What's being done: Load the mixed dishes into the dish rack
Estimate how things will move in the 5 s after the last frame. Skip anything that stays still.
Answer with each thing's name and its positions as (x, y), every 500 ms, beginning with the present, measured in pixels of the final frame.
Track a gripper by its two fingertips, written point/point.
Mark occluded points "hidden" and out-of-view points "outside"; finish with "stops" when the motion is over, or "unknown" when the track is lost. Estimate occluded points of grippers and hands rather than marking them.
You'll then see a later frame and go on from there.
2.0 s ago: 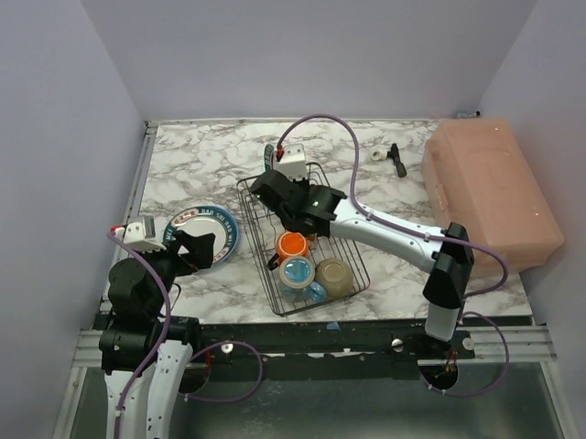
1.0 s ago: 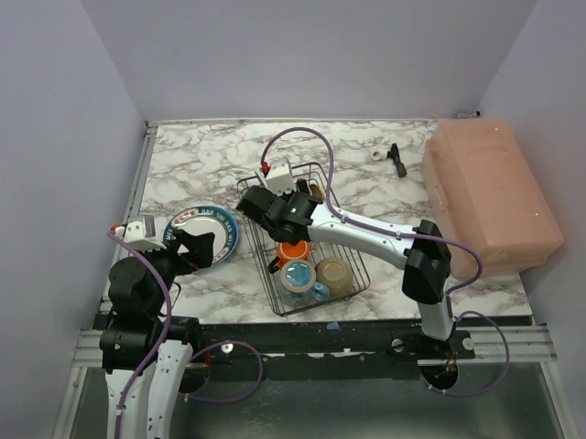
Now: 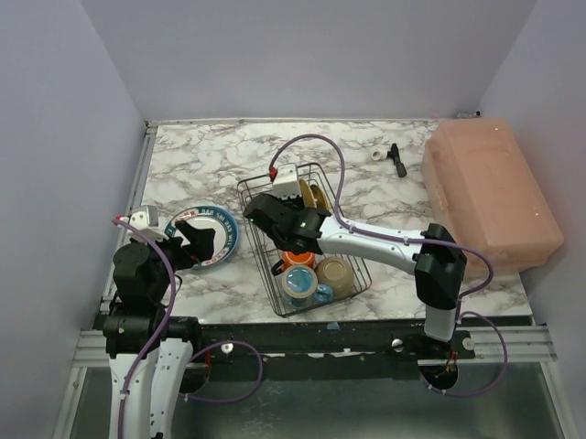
white plate with green lettered rim: (201, 237) (201, 237) (201, 237) (201, 237) (199, 236) (196, 232) (190, 216) (217, 171) (253, 198) (253, 217) (249, 201)
robot's left gripper: (183, 236)/(212, 229) (190, 236)/(220, 227) (192, 264)/(209, 239) (191, 276)/(196, 252) (188, 266)/(189, 261) (182, 255)/(182, 255) (174, 236)/(174, 236) (188, 194)/(188, 194) (234, 210)/(234, 210) (188, 221)/(206, 213) (150, 243)/(173, 228)
robot's right gripper: (293, 208)/(294, 208) (278, 218)/(301, 212) (278, 226)/(309, 215) (290, 234)/(320, 222) (294, 231)/(325, 219) (293, 231)/(324, 220) (288, 232)/(318, 221) (273, 226)/(302, 218) (289, 211)/(297, 210) (275, 212)/(276, 212) (273, 198)/(274, 198)

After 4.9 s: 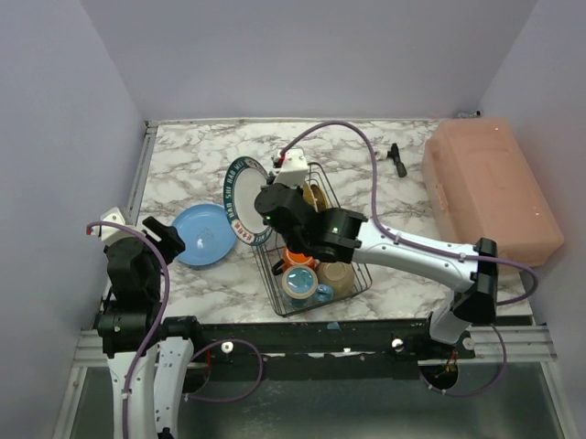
white plate with green lettered rim: (249, 201) hidden (273, 210) hidden (274, 215) stops
blue plate: (203, 235) (203, 235) (203, 235) (203, 235) (203, 235) (203, 235) (204, 231) (209, 221) (203, 188) (243, 198) (251, 219)
robot's left gripper: (149, 241)/(172, 227) (150, 242)/(173, 229) (150, 242)/(173, 228) (150, 241)/(173, 228) (157, 239)/(180, 226) (193, 259)/(206, 243) (202, 262)/(204, 253) (205, 253)/(205, 253) (181, 214)/(181, 214) (221, 216)/(221, 216) (219, 220)/(231, 218)
robot's right gripper: (268, 196)/(269, 196) (286, 200)/(287, 199) (277, 203)/(284, 201) (266, 213)/(286, 205) (274, 214)/(303, 205) (306, 219)/(335, 211) (323, 218)/(352, 211) (315, 223)/(344, 215) (288, 226)/(319, 216) (273, 224)/(303, 213) (281, 218)/(282, 217)

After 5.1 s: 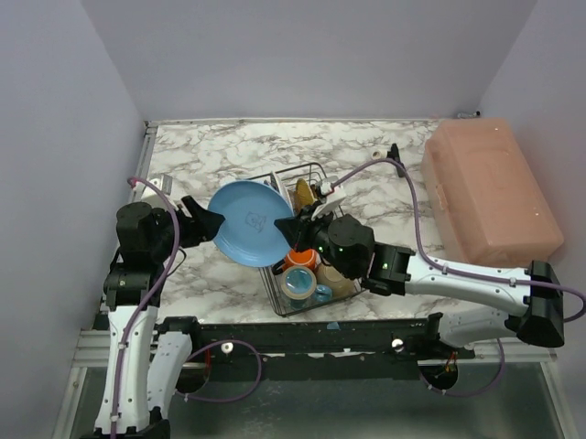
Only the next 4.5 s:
blue plate: (251, 223) (238, 210) (247, 209) (255, 209) (258, 214) hidden hidden (264, 219) stops
robot's left gripper: (204, 219)/(222, 215) (150, 239)/(179, 223) (145, 243)/(177, 224) (145, 243)/(177, 224) (145, 243)/(177, 224) (145, 243)/(177, 224) (149, 241)/(181, 224) (177, 225)/(208, 217) (208, 205)/(234, 205) (219, 196)/(246, 201)
robot's right gripper: (277, 220)/(279, 220) (264, 209)/(268, 209) (272, 209)/(274, 209) (270, 209)/(273, 208) (274, 212)/(276, 211) (263, 222)/(282, 215) (259, 212)/(297, 200) (317, 200)/(355, 191) (369, 193)/(405, 188) (394, 190)/(428, 187)

